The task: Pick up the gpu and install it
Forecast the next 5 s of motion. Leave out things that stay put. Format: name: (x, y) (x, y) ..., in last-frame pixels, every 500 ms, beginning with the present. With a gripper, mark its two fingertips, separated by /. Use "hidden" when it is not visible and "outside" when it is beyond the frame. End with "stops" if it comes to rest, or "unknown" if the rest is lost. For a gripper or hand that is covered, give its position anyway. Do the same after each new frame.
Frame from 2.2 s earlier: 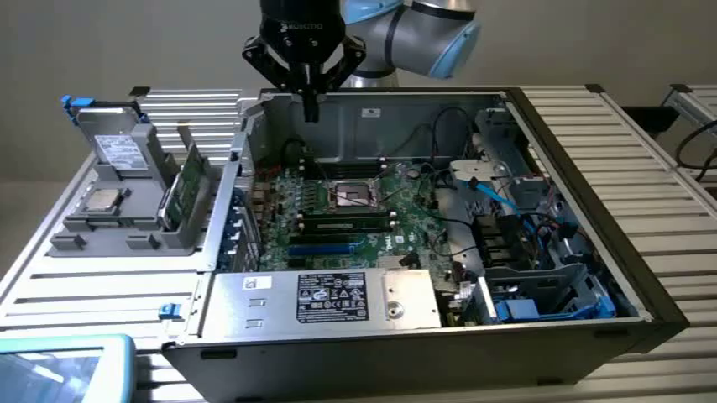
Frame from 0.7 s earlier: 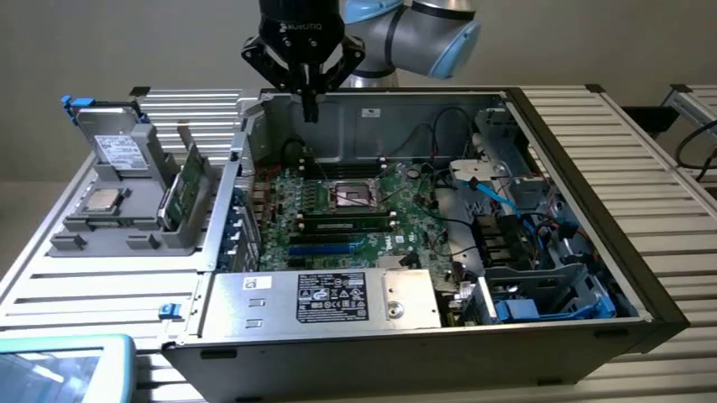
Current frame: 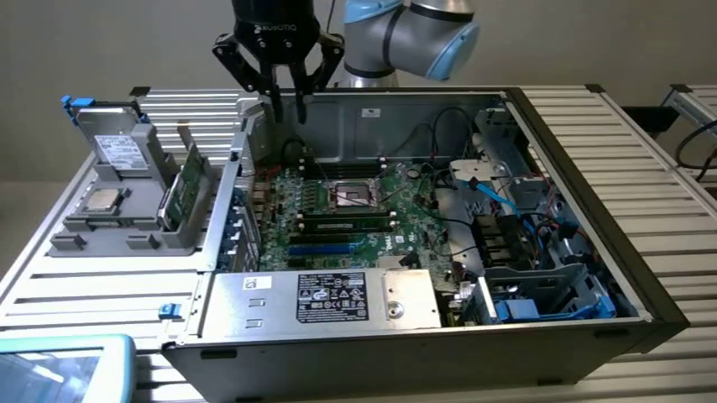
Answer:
black two-finger gripper: (279, 122)/(303, 122) (258, 125)/(286, 124) (237, 128)/(268, 127) (218, 130)/(248, 130) (198, 133)/(228, 133) (182, 135)/(211, 135) (167, 138)/(196, 138) (152, 141)/(180, 141) (141, 143)/(169, 143) (134, 143)/(162, 143) (133, 145)/(161, 145)

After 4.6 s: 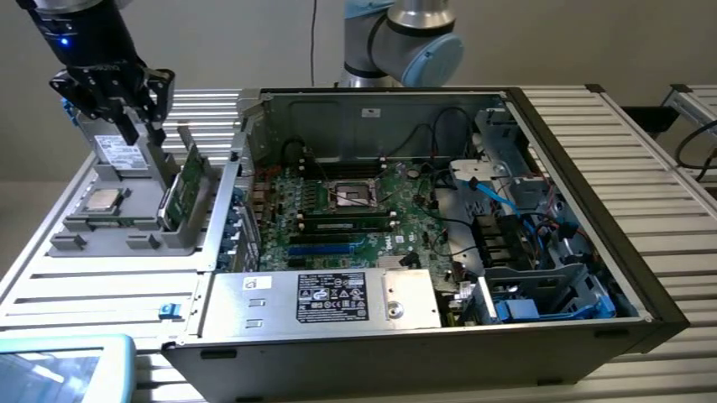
black two-finger gripper: (132, 143)/(160, 143) (133, 145)/(161, 145) (133, 146)/(161, 146) (133, 146)/(161, 146) (135, 148)/(163, 148) (136, 150)/(164, 150) (138, 154)/(166, 154) (141, 160)/(168, 159) (143, 165)/(170, 163) (146, 169)/(172, 168) (150, 174)/(175, 173)

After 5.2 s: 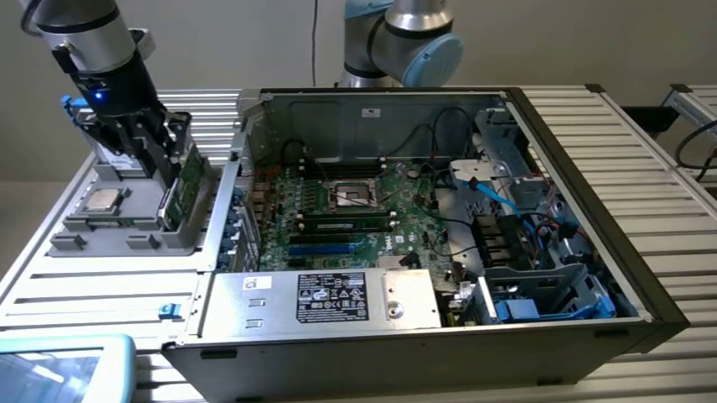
green graphics card with black cooler: (183, 187) (183, 187) (183, 187) (183, 187) (183, 187) (183, 187) (183, 187) (182, 186) (180, 184) (175, 174) (169, 164)
black two-finger gripper: (151, 176)/(176, 175) (155, 181)/(180, 179) (158, 185)/(182, 183) (160, 188)/(184, 187) (161, 189)/(184, 188) (162, 190)/(185, 189) (167, 190)/(180, 189) (167, 189)/(178, 188) (166, 188)/(177, 187) (160, 176)/(172, 175) (155, 164)/(167, 163)

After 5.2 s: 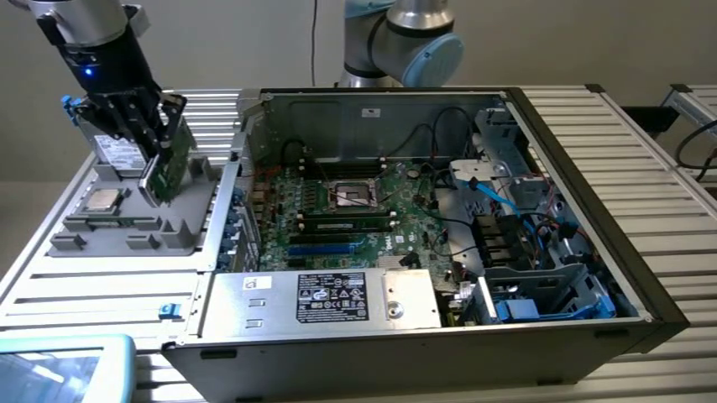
green graphics card with black cooler: (167, 160) (161, 148) (156, 137) (150, 123) (143, 109) (137, 94) (133, 84) stops
black two-finger gripper: (152, 159)/(165, 158) (146, 146)/(159, 145) (139, 132)/(152, 131) (131, 118)/(145, 117) (124, 103)/(139, 101) (117, 87)/(133, 85) (113, 77)/(128, 75) stops

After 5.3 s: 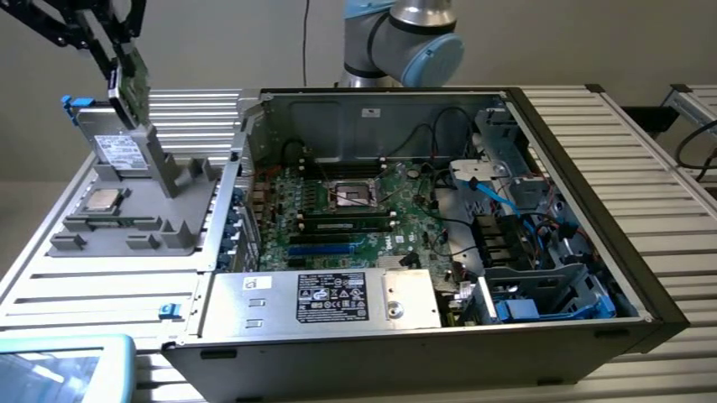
green graphics card with black cooler: (128, 83) (126, 82) (124, 82) (122, 81) (121, 81) (119, 81) (118, 82) (117, 83) stops

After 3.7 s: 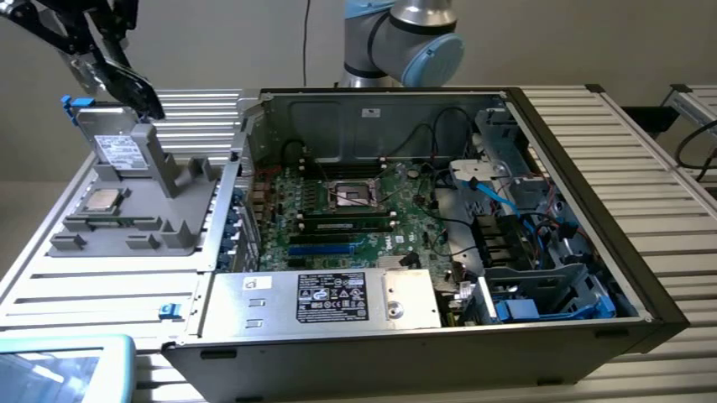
green graphics card with black cooler: (117, 83) (115, 84) (114, 85) (113, 87) (112, 88) (112, 90) (113, 90) (113, 90) (117, 81) (128, 73) (145, 65)
black two-finger gripper: (113, 82)/(124, 74) (114, 82)/(124, 74) (114, 82)/(123, 75) (115, 83)/(122, 76) (116, 83)/(122, 76) (118, 84)/(122, 77) (120, 84)/(123, 77) (121, 84)/(123, 77) (126, 73)/(128, 66) (137, 63)/(140, 57) (154, 54)/(156, 48)

